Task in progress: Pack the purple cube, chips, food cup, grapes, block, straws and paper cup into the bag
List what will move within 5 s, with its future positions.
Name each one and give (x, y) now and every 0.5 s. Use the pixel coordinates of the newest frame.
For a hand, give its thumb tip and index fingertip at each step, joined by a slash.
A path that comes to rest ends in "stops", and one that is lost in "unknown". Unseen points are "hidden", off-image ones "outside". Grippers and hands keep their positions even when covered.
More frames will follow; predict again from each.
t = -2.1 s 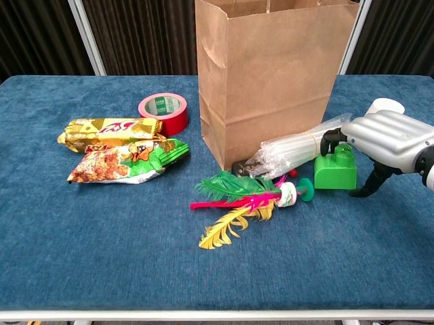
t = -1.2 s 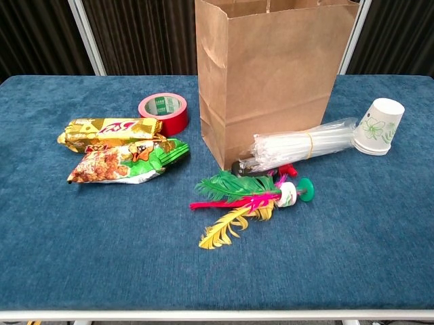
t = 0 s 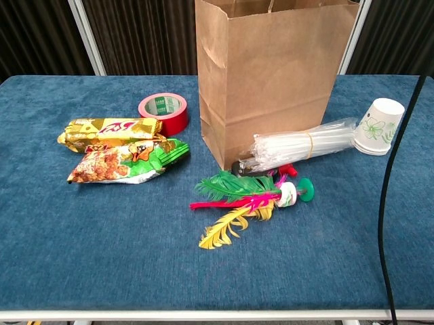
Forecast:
pack of clear straws: (300, 145) (300, 145) (300, 145) (300, 145) (300, 145) (300, 145) (300, 145) (300, 145) (305, 152) (314, 156) (325, 129)
right robot hand: outside outside (313, 5)/(293, 0) outside outside (381, 160)/(341, 122) (355, 161)/(317, 123) (336, 167)/(301, 129) (329, 166)/(306, 136) (329, 165)/(316, 140) (339, 138)/(331, 109)

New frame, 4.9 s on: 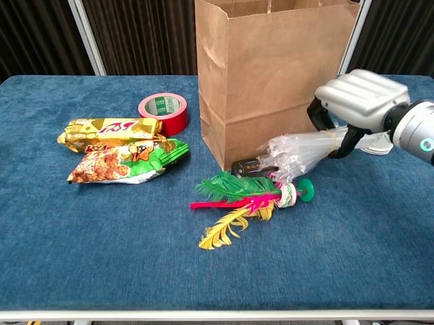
pack of clear straws: (317, 149) (347, 74) hidden hidden hidden hidden (237, 1) hidden hidden (264, 5) (279, 5)
right robot hand: (330, 156)/(321, 131) (366, 88)/(358, 46) outside outside outside outside outside outside outside outside outside

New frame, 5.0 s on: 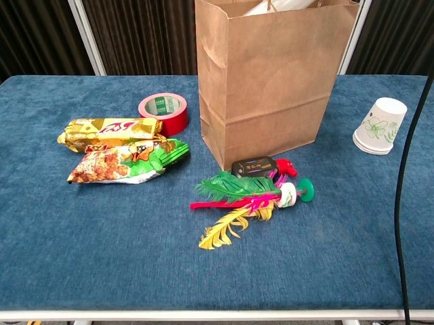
white paper cup stack: (380, 126) (380, 126) (380, 126) (380, 126) (380, 126) (379, 126) (384, 118) (393, 106) hidden (266, 1) (240, 6)
right robot hand: outside outside outside outside (395, 123)/(384, 85) (389, 129)/(379, 94) (388, 127)/(380, 95) (396, 114)/(389, 82) outside outside outside

